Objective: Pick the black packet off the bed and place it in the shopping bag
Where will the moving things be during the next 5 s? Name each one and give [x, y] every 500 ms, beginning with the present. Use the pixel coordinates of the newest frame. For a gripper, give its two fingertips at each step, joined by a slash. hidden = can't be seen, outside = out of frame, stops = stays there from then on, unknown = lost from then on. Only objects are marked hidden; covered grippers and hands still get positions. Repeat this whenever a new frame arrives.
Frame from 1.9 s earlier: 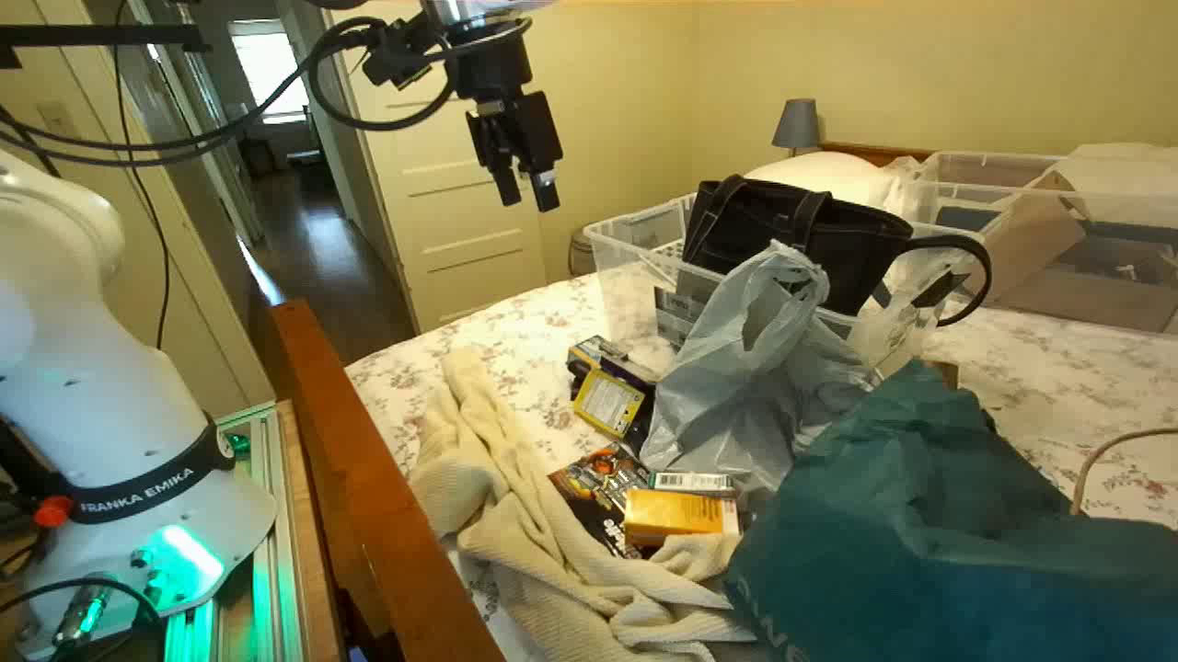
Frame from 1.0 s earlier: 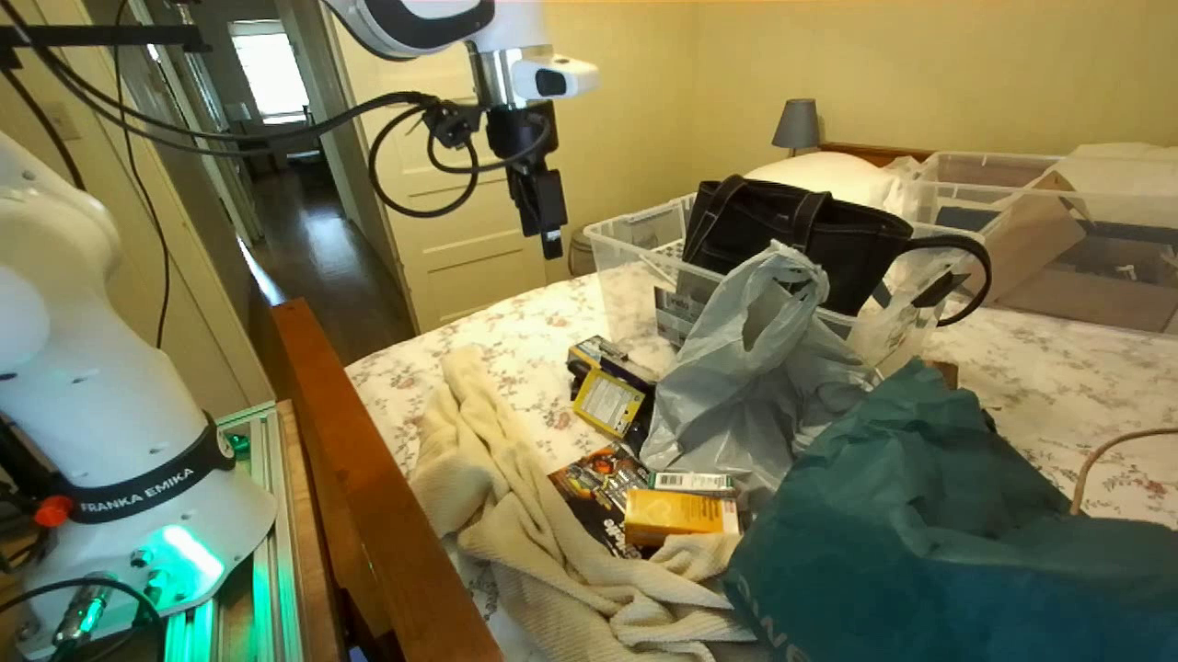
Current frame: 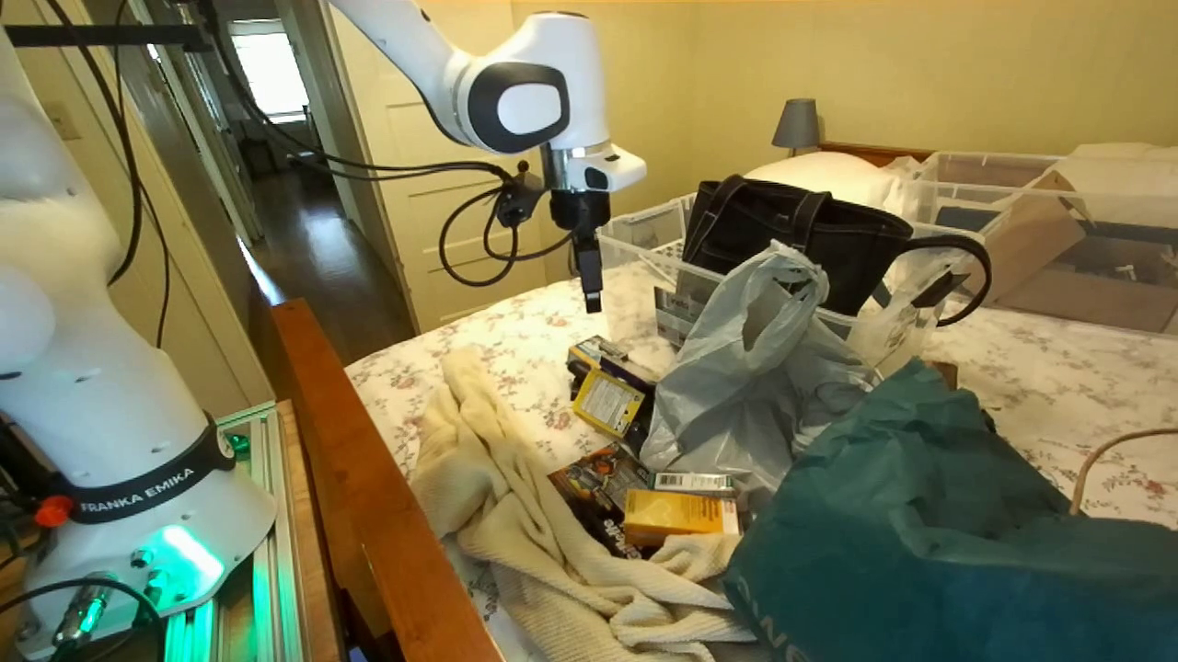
black packet: [630, 403] [630, 403] [630, 403] [630, 403] [630, 403] [630, 403] [630, 403] [631, 398] [632, 393] [633, 386] [630, 364]
gripper: [595, 312]/[590, 285] [600, 291]/[588, 269] [598, 314]/[601, 288] [609, 342]/[621, 313] [605, 339]/[618, 309] [599, 361]/[614, 330] [616, 377]/[632, 344] [620, 378]/[629, 363] [634, 364]/[636, 361] [632, 353]/[633, 350] [620, 337]/[620, 335]

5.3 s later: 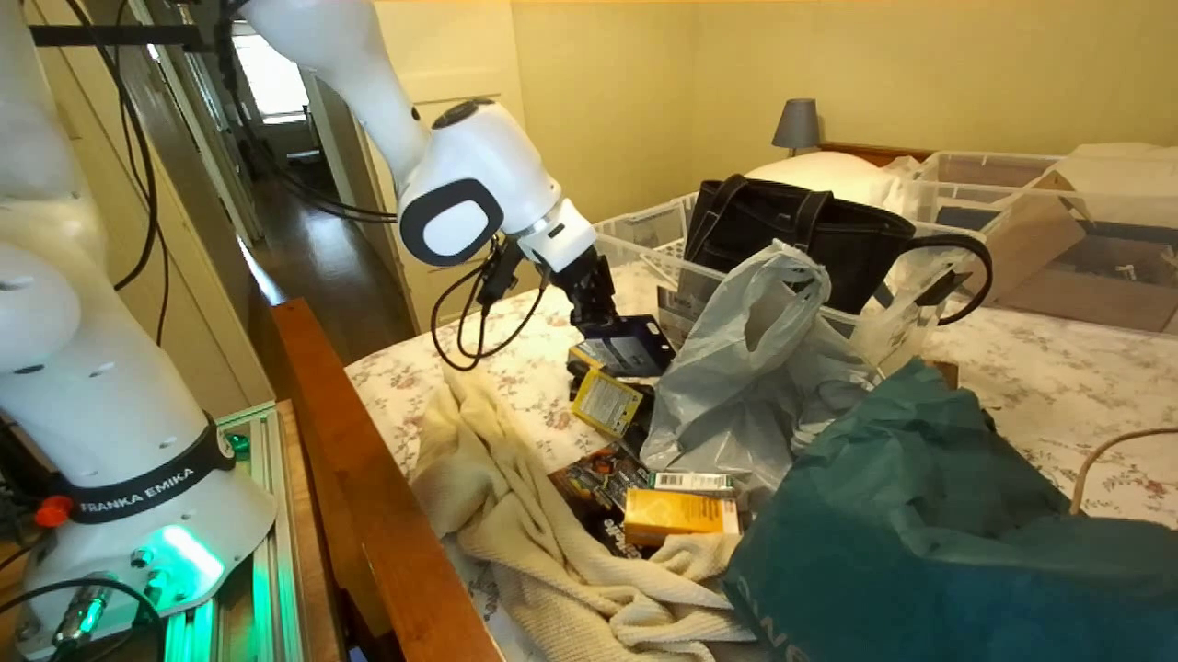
black packet: [628, 349] [635, 360] [634, 339] [635, 316] [640, 294] [644, 272] [651, 243] [661, 202] [668, 160] [693, 137] [708, 131]
gripper: [617, 329]/[617, 327] [621, 341]/[622, 339] [620, 325]/[621, 323] [620, 282]/[620, 281] [622, 234]/[622, 233] [621, 240]/[622, 239] [628, 210]/[628, 209] [634, 167]/[634, 166] [643, 120]/[643, 119] [674, 101]/[674, 100] [702, 96]/[701, 95]

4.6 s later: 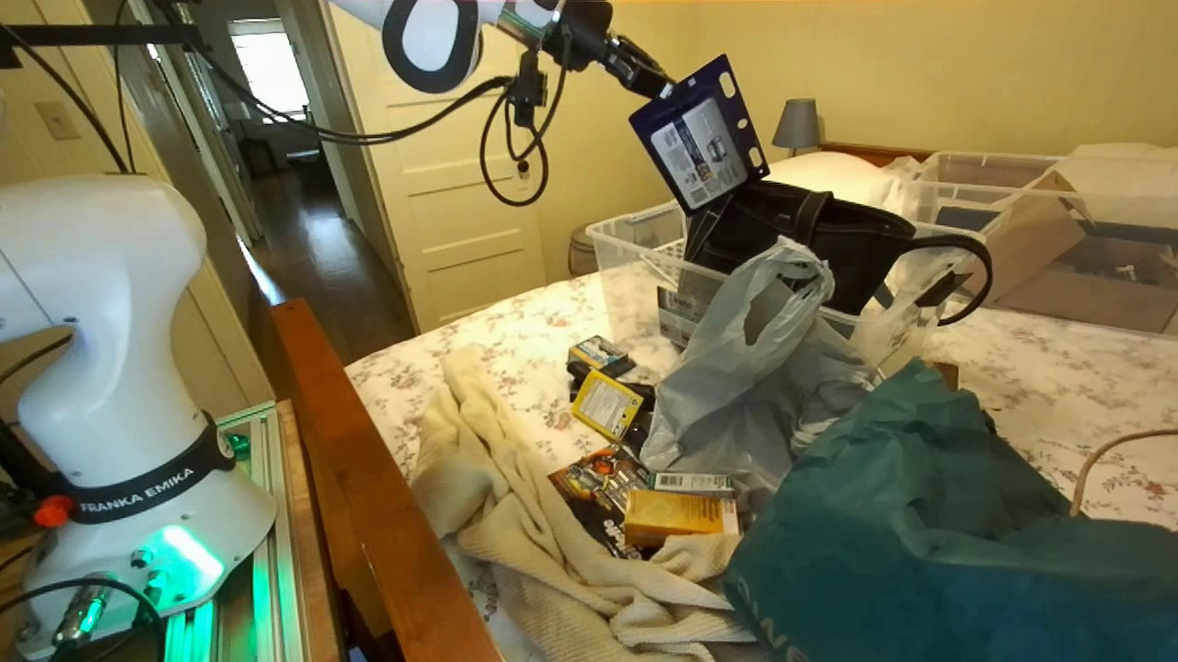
black packet: [699, 134] [710, 131] [720, 129] [726, 128] [726, 128] [727, 133] [727, 144] [727, 151] [727, 164] [733, 174] [737, 183]
gripper: [684, 99]/[684, 98] [701, 95]/[701, 95] [715, 100]/[715, 99] [715, 81]/[715, 79] [715, 89]/[716, 88] [718, 89]/[719, 87] [717, 103]/[718, 102] [727, 108]/[727, 107] [726, 122]/[726, 121] [738, 137]/[738, 136] [739, 136]/[740, 136]

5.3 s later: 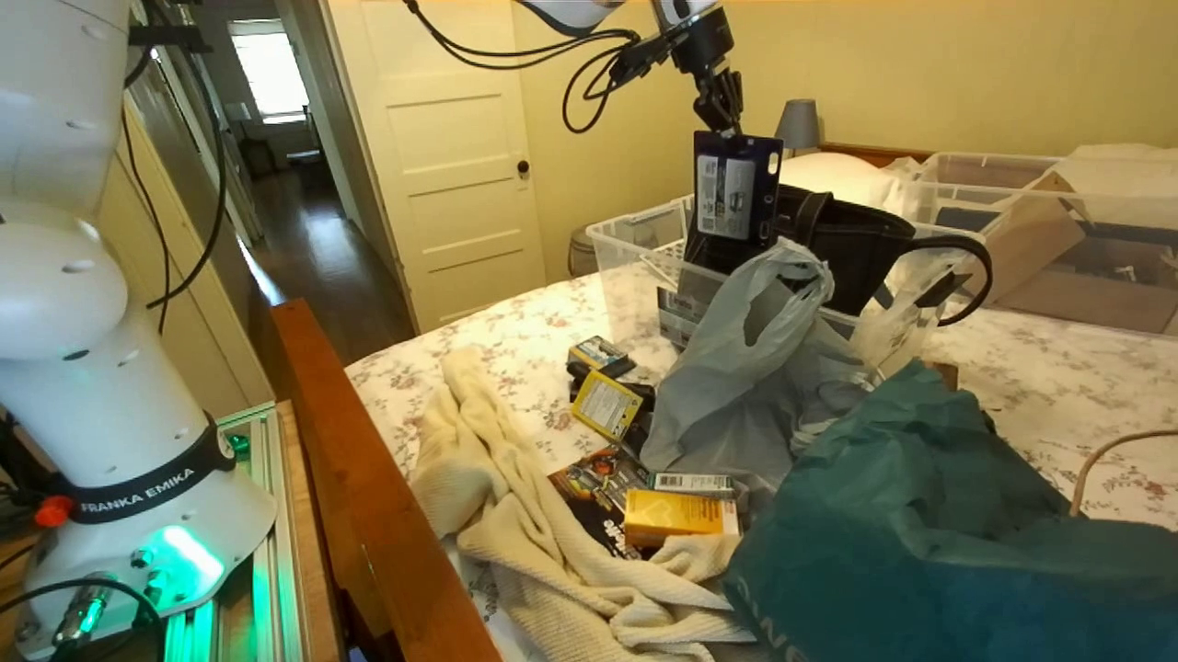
black packet: [736, 189] [739, 198] [742, 200] [742, 201] [744, 203] [746, 207] [751, 212] [757, 213] [761, 211] stops
gripper: [740, 149]/[740, 148] [743, 160]/[743, 159] [747, 162]/[748, 162] [747, 163]/[748, 162] [749, 167]/[749, 167] [752, 171]/[753, 170] [757, 184]/[758, 183] [763, 181]/[764, 180] [768, 174]/[768, 174] [770, 178]/[770, 177] [778, 169]/[779, 169]

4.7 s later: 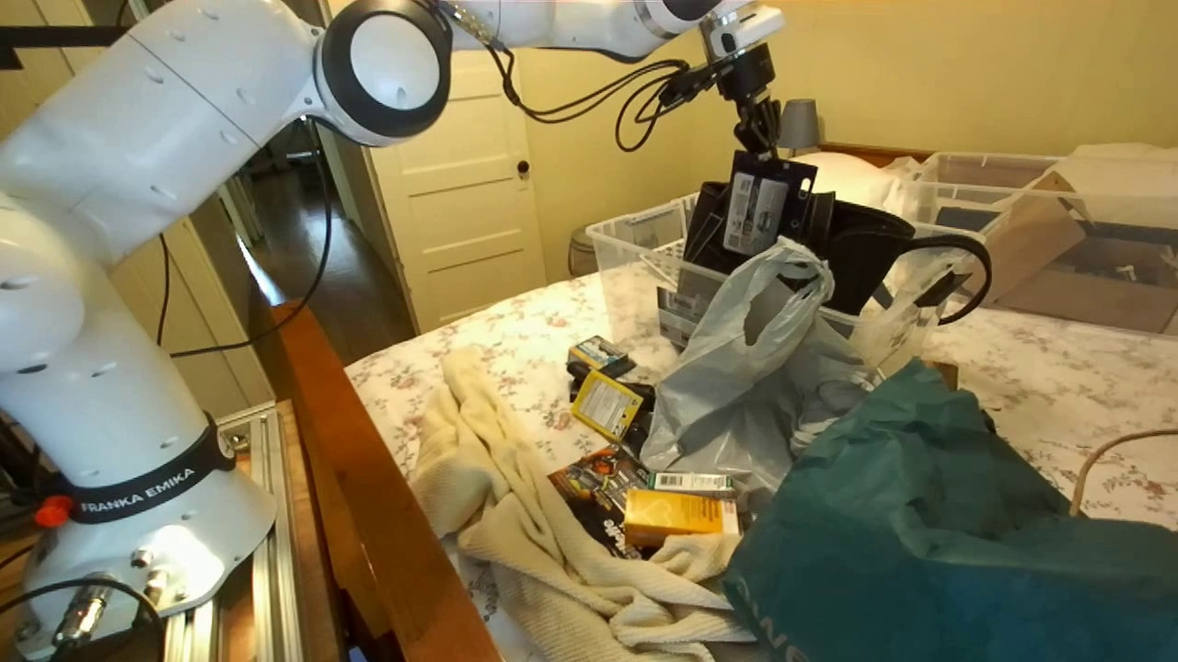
gripper: [775, 172]/[775, 171] [778, 173]/[779, 173] [778, 169]/[779, 167] [776, 175]/[787, 162] [773, 166]/[792, 136] [780, 178]/[797, 143] [779, 183]/[795, 148] [773, 190]/[784, 165] [762, 207]/[769, 185] [762, 205]/[768, 185] [764, 189]/[773, 171]

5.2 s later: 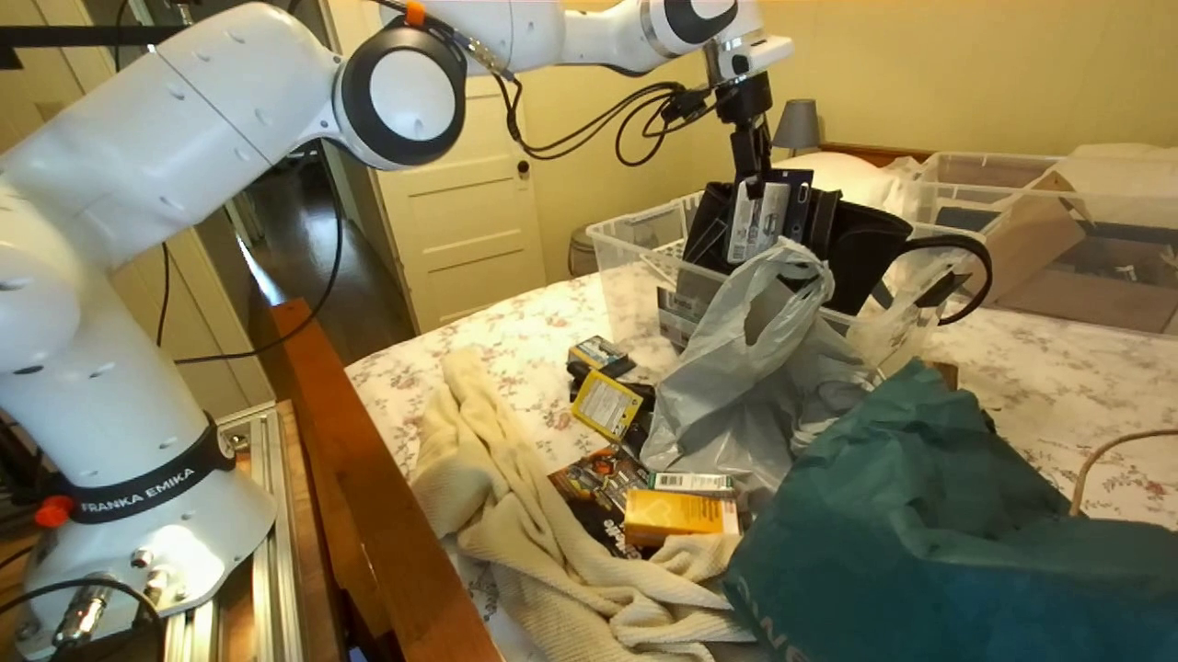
gripper: [758, 197]/[768, 181] [748, 228]/[758, 213] [736, 261]/[748, 245] [734, 276]/[746, 260] [735, 281]/[752, 263] [738, 287]/[751, 275] [745, 279]/[747, 277] [749, 274]/[750, 273] [756, 252]/[757, 251] [757, 248]/[758, 247] [755, 245]/[759, 238]

